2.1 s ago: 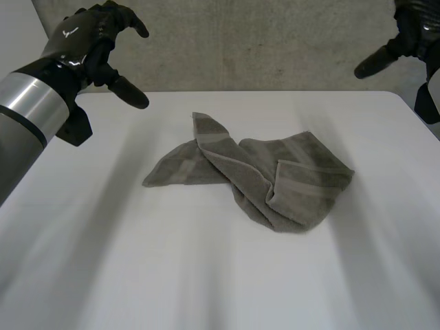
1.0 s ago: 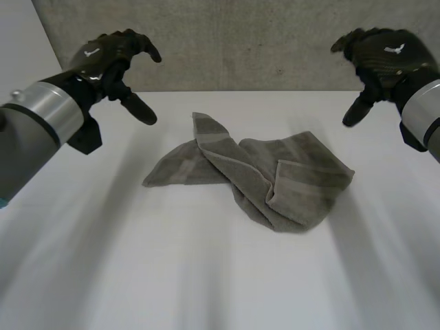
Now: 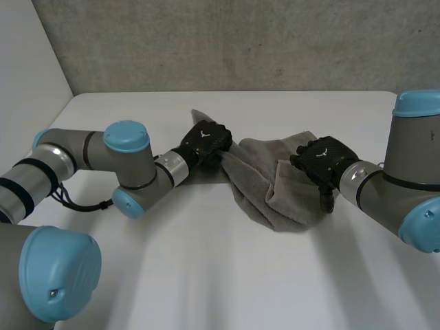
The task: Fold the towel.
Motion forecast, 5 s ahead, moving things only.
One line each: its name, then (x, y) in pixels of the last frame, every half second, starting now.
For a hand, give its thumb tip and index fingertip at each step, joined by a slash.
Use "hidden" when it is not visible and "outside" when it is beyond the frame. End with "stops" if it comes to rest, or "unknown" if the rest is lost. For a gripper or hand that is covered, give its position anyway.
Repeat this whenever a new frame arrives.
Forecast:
gray towel: (259, 174) (251, 179) (244, 184) (241, 188) (240, 192) (240, 191) (239, 192) (238, 194) (228, 185) (206, 160) (191, 173)
left robot hand: (217, 162)/(228, 147) (189, 174)/(199, 159) (161, 185)/(171, 171) (150, 195)/(159, 182) (142, 196)/(151, 183) (131, 172)/(139, 160) (127, 173)/(134, 161) (123, 175)/(129, 162) (121, 180)/(127, 166) (124, 191)/(129, 175) (135, 222)/(142, 208)
right robot hand: (327, 210)/(293, 162) (316, 205)/(280, 167) (304, 201)/(267, 172) (301, 210)/(260, 177) (290, 222)/(252, 194) (268, 184)/(253, 174) (260, 184)/(243, 173) (252, 184)/(233, 171) (259, 198)/(239, 187) (287, 234)/(268, 227) (274, 210)/(244, 157)

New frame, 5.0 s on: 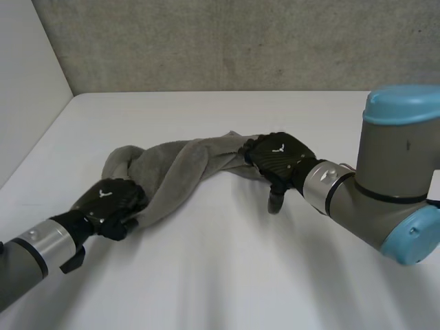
gray towel: (191, 173) (194, 191) (198, 173) (201, 204) (204, 212) (203, 212) (204, 212) (206, 212) stops
left robot hand: (135, 222)/(142, 208) (155, 247)/(165, 230) (131, 225)/(140, 206) (136, 213)/(144, 199) (143, 226)/(151, 213) (143, 228)/(152, 215) (143, 228)/(152, 215) (144, 229)/(152, 216) (146, 232)/(154, 219) (148, 236)/(157, 223) (145, 243)/(155, 229)
right robot hand: (274, 210)/(244, 157) (232, 181)/(201, 134) (241, 131)/(229, 111) (293, 203)/(266, 170) (276, 209)/(241, 171) (267, 204)/(237, 180) (267, 200)/(242, 180) (292, 213)/(264, 189) (310, 234)/(279, 204) (304, 233)/(273, 200) (309, 217)/(285, 188)

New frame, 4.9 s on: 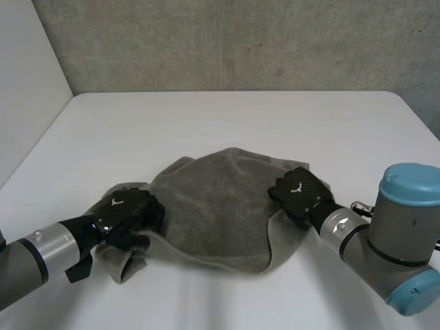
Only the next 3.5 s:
gray towel: (207, 212) (213, 208) (219, 179) (228, 122) (219, 138) (210, 155) (211, 156) (215, 152)
left robot hand: (147, 241)/(159, 228) (136, 252)/(137, 232) (105, 175)/(111, 159) (78, 66)/(88, 48) (94, 111)/(101, 96) (110, 157)/(114, 144) (108, 169)/(110, 157) (102, 173)/(102, 161)
right robot hand: (301, 226)/(272, 195) (342, 179)/(335, 164) (356, 124)/(350, 109) (364, 43)/(356, 21) (337, 110)/(327, 92) (309, 177)/(297, 163) (325, 183)/(317, 170) (353, 175)/(349, 161)

